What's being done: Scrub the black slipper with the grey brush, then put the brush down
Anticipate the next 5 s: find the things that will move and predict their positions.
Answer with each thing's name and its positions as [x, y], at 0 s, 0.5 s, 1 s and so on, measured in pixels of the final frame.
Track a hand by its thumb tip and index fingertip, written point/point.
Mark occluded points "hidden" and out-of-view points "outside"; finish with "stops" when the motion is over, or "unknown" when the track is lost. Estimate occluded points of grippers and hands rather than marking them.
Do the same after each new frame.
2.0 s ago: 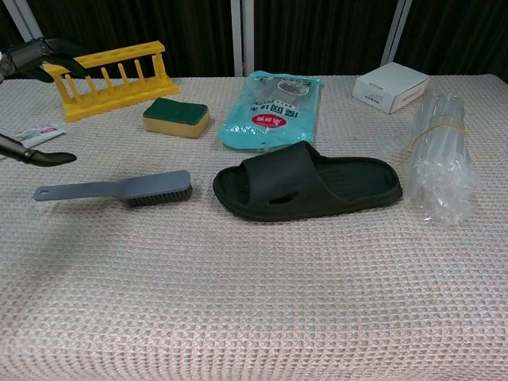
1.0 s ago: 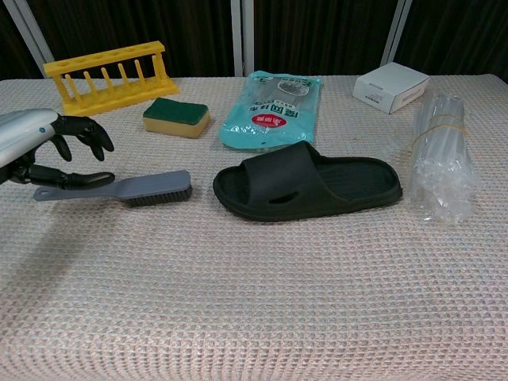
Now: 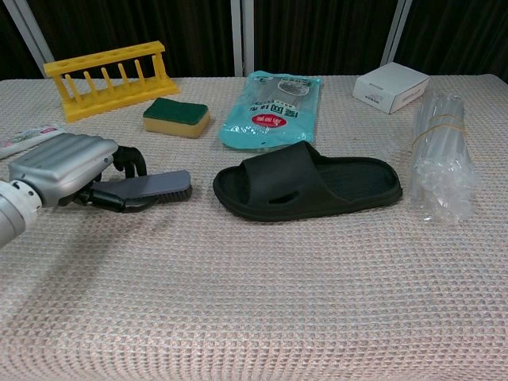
grey brush: [119, 189] [119, 189] [119, 189] [117, 188] [117, 185] [120, 172] [119, 162] [121, 150] [121, 138] [104, 114] [106, 104]
left robot hand: [156, 199]/[144, 176] [155, 203]/[147, 175] [155, 197]/[145, 175] [150, 198]/[144, 174] [150, 196]/[146, 172] [148, 190]/[150, 165] [149, 176]/[149, 152] [152, 158]/[151, 135] [152, 145]/[150, 122] [133, 117]/[129, 95] [136, 104]/[132, 83]
right robot hand: outside outside outside outside outside outside outside outside outside [446, 145]/[381, 119] [418, 189]/[361, 166]

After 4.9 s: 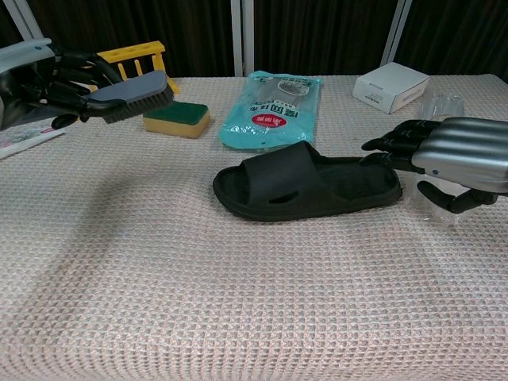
grey brush: [95, 104] [151, 106] [197, 125] [215, 142] [233, 146] [247, 139] [202, 146] [200, 152] [236, 148] [253, 141] [179, 130]
left robot hand: [125, 103]/[121, 82] [180, 108]/[178, 87] [228, 130]/[226, 109] [247, 148]/[244, 128] [266, 151]/[262, 133] [279, 145]/[275, 126] [235, 151]/[231, 133] [232, 157]/[229, 139] [266, 153]/[263, 135] [283, 149]/[280, 128] [211, 137]/[209, 117]
right robot hand: [419, 184]/[361, 162] [414, 208]/[359, 184] [411, 213]/[357, 189] [411, 215]/[357, 189] [410, 216]/[357, 189] [408, 217]/[355, 190] [407, 217]/[355, 190] [406, 216]/[354, 190] [402, 214]/[352, 189] stops

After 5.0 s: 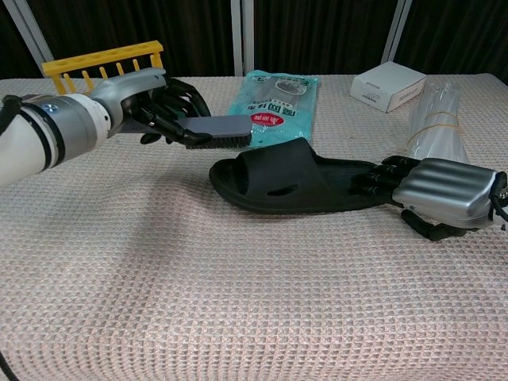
grey brush: [179, 130] [186, 148] [228, 157] [220, 153] [177, 140] [174, 141] [202, 161] [218, 162] [104, 136] [51, 167] [48, 191]
left robot hand: [211, 137]/[209, 117] [217, 155]/[215, 136] [257, 166]/[255, 144] [250, 162]/[247, 141] [210, 147]/[207, 127] [207, 148]/[203, 128] [232, 171]/[228, 148] [252, 174]/[249, 147] [136, 146]/[134, 120] [78, 178]/[79, 152] [75, 203]/[78, 178]
right robot hand: [402, 213]/[350, 188] [404, 214]/[351, 188] [403, 213]/[351, 188] [403, 212]/[351, 188] [402, 212]/[351, 188] [402, 211]/[351, 188] [402, 210]/[350, 188] [402, 210]/[350, 188] [406, 203]/[349, 174] [449, 128]/[392, 70] [472, 101]/[415, 37]

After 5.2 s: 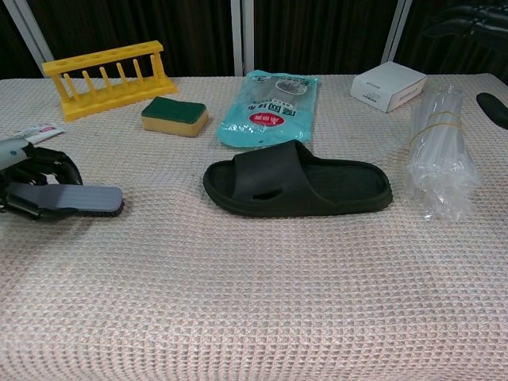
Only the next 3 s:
grey brush: [50, 198] [46, 206] [44, 201] [50, 193] [54, 200] [57, 206] [59, 214]
left robot hand: [77, 210]/[80, 186] [71, 217]/[76, 189] [67, 211]/[77, 183] [59, 194]/[90, 175] [59, 199]/[94, 175] [63, 201]/[98, 166] [64, 194]/[100, 158]
right robot hand: [478, 97]/[421, 33] [479, 93]/[425, 31] [480, 91]/[425, 29] [482, 89]/[428, 28] [485, 87]/[431, 25] [489, 84]/[436, 22] [494, 82]/[441, 18]

